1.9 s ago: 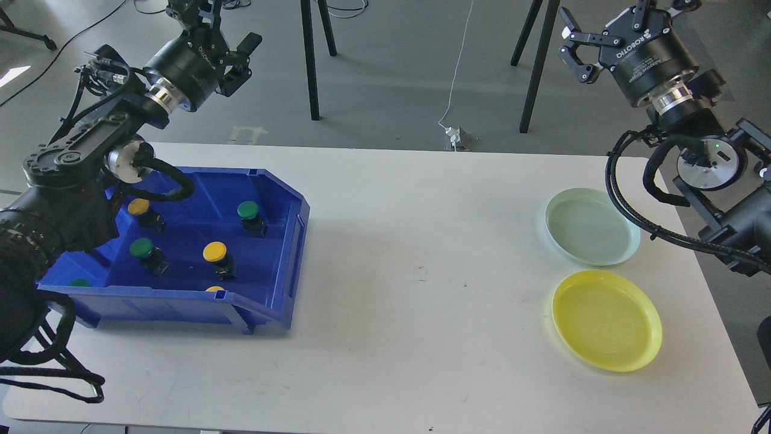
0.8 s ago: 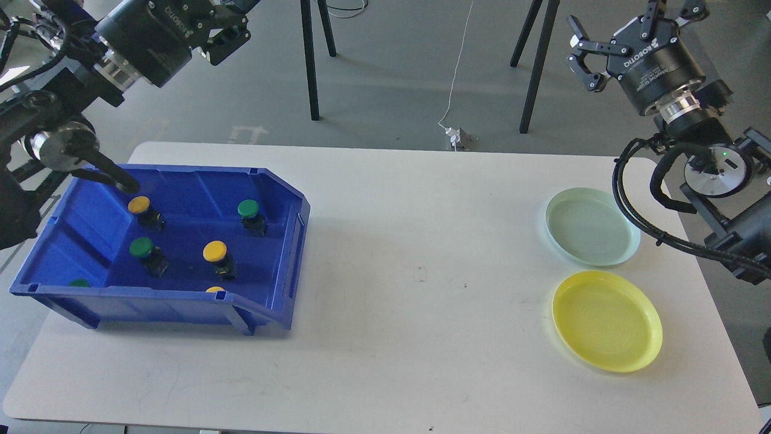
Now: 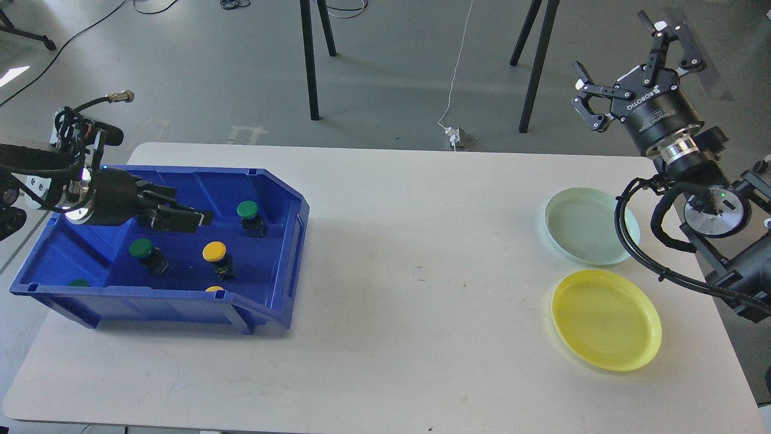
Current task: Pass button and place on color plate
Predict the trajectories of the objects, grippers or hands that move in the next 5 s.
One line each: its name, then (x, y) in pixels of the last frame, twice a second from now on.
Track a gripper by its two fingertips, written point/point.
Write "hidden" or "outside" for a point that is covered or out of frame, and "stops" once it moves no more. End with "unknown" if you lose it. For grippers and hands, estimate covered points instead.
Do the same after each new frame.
yellow push button: (219, 259) (219, 259) (220, 259) (220, 259) (224, 261) (222, 257) (195, 195) (333, 148) (388, 150) stops
robot's left gripper: (201, 218)/(164, 199) (225, 239)/(190, 220) (232, 260)/(198, 241) (233, 264)/(203, 249) (234, 262)/(214, 252) (222, 255)/(220, 254) (173, 197)/(171, 196) (320, 130)/(319, 131) (374, 142)/(373, 143) stops
robot's right gripper: (640, 14)/(579, 60) (642, 23)/(582, 68) (643, 26)/(583, 70) (647, 30)/(586, 73) (648, 38)/(588, 80) (648, 40)/(587, 82) (639, 53)/(581, 94) (581, 91)/(552, 143) (496, 115)/(465, 168) (427, 123)/(397, 173) (405, 124)/(379, 162)

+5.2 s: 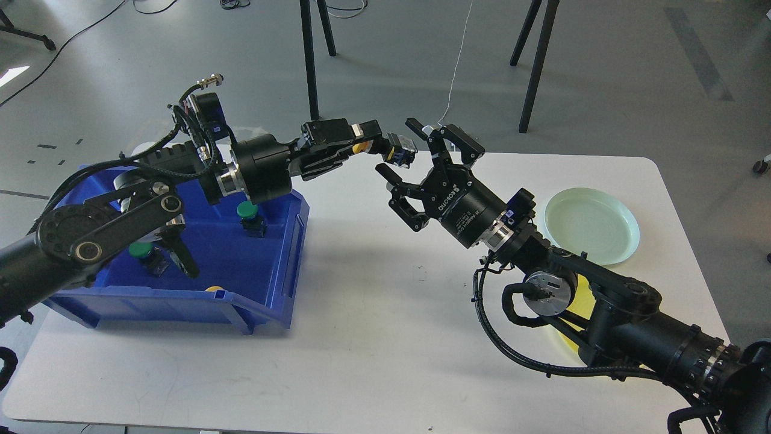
yellow push button: (384, 148) (389, 141) (413, 140) (543, 205) (626, 303) (619, 301) (611, 298) stops
robot's left gripper: (372, 141)/(371, 142) (370, 140)/(369, 142) (360, 108)/(352, 141) (357, 108)/(349, 142) (353, 105)/(347, 141) (353, 105)/(348, 141) (349, 102)/(344, 139) (241, 159)/(214, 168) (160, 233)/(119, 222) (154, 255)/(112, 246) (161, 253)/(133, 247)
robot's right gripper: (392, 134)/(385, 144) (395, 135)/(395, 135) (419, 129)/(419, 129) (577, 221)/(577, 221) (643, 304)/(643, 305) (651, 305)/(635, 329) (652, 282)/(620, 322) (684, 113)/(625, 155) (642, 115)/(585, 155) (641, 121)/(585, 161) (643, 130)/(587, 169)

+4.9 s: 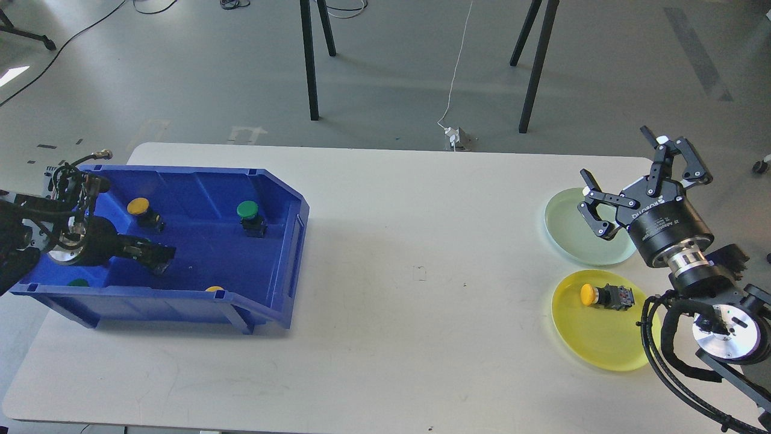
green push button: (149, 257) (152, 256) (225, 195) (317, 119) (366, 128) (364, 128) (359, 121) (359, 121) (360, 122) (402, 128) (527, 152)
robot's left gripper: (162, 253)/(132, 247) (143, 253)/(139, 252) (143, 206)/(139, 205) (287, 100)/(285, 102) (356, 128)/(355, 131) (353, 127)/(352, 130) (346, 120)/(345, 123) (347, 121)/(346, 125) (346, 111)/(341, 138) stops
robot's right gripper: (643, 129)/(587, 168) (645, 134)/(589, 172) (646, 141)/(591, 179) (599, 135)/(564, 178) (435, 110)/(417, 157) (368, 108)/(353, 155) (371, 107)/(354, 153) (372, 103)/(362, 126) (364, 112)/(364, 112) (393, 118)/(393, 118) (586, 140)/(585, 141)

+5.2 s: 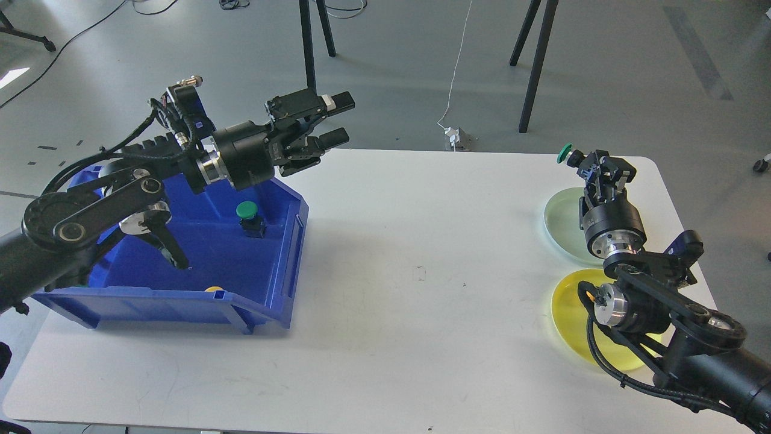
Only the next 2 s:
green push button: (579, 162) (593, 185) (613, 203) (619, 207) hidden
robot's left gripper: (348, 108)/(343, 141) (347, 111)/(342, 144) (347, 111)/(342, 144) (348, 111)/(343, 144) (299, 49)/(308, 95)
robot's right gripper: (594, 158)/(594, 158) (608, 182)/(608, 182) (632, 201)/(626, 211) (639, 194)/(621, 223) (594, 121)/(563, 158)

